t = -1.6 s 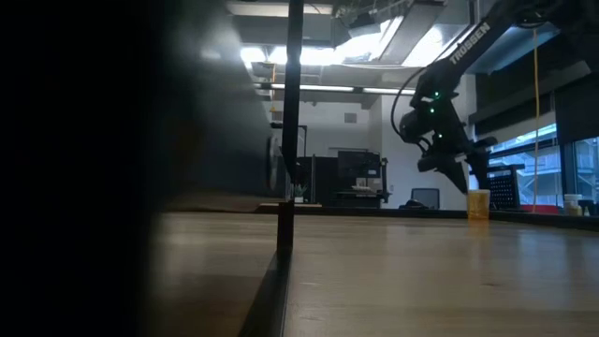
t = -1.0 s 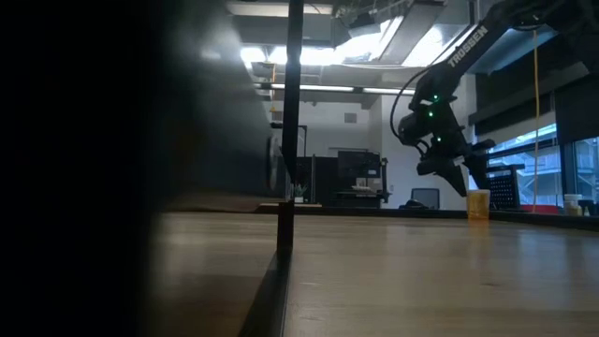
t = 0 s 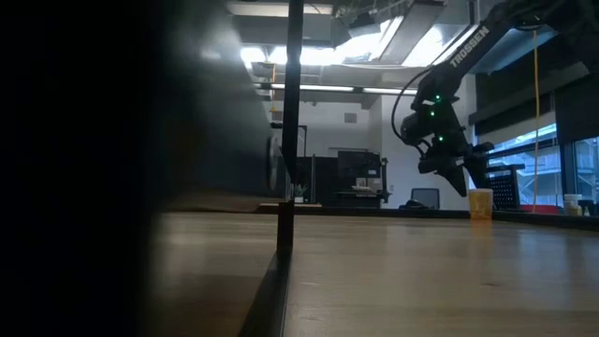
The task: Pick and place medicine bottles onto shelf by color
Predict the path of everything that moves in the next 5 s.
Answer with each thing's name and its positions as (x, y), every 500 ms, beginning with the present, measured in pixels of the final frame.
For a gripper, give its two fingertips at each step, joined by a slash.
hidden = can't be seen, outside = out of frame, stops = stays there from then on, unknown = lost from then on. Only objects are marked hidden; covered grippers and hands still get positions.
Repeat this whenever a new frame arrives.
right gripper: (464, 197)/(485, 195) (467, 197)/(485, 195) (469, 197)/(486, 195) (473, 196)/(487, 194) (477, 196)/(487, 194) (474, 196)/(487, 194) (477, 196)/(487, 194) (475, 196)/(487, 194) (479, 195)/(489, 193) (490, 202)/(496, 199) (489, 202)/(493, 199)

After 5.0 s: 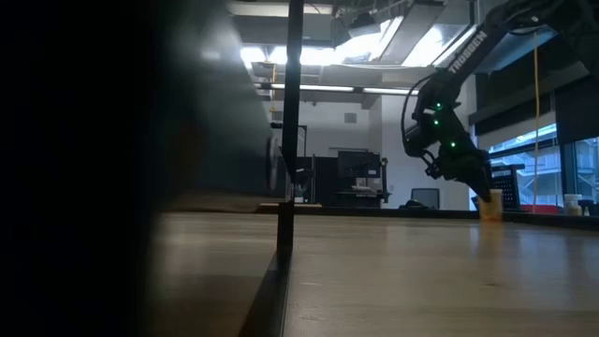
orange medicine bottle with white cap: (490, 205) (450, 193) (403, 178) (346, 160) (340, 181) (333, 201) stops
right gripper: (489, 202)/(493, 199) (449, 189)/(453, 186) (403, 172)/(408, 171) (349, 153)/(353, 153) (342, 175)/(343, 174) (334, 198)/(334, 195) (325, 180)/(326, 180) (320, 151)/(323, 151) (333, 78)/(338, 75) (344, 40)/(350, 36) (320, 87)/(327, 79)

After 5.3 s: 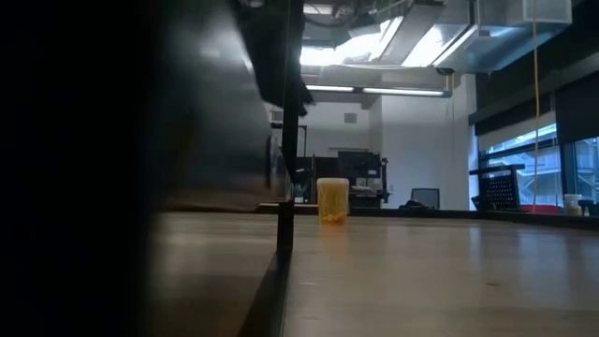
right gripper: (305, 116)/(314, 104) (312, 148)/(324, 142) (319, 175)/(333, 173) (326, 182)/(337, 180) (327, 183)/(338, 181) (334, 183)/(341, 181) (344, 184)/(347, 181) (343, 187)/(346, 183) (341, 187)/(344, 183) (339, 187)/(342, 183) (334, 182)/(337, 178)

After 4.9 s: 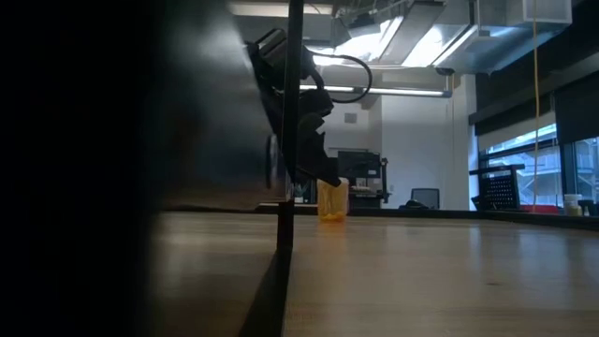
orange medicine bottle with white cap: (332, 200) (315, 177) (295, 149) (269, 101) (246, 78) hidden hidden hidden hidden hidden hidden
right gripper: (338, 187)/(341, 183) (320, 161)/(323, 157) (301, 130)/(304, 126) (273, 79)/(277, 75) (246, 49)/(251, 47) outside outside outside outside outside outside

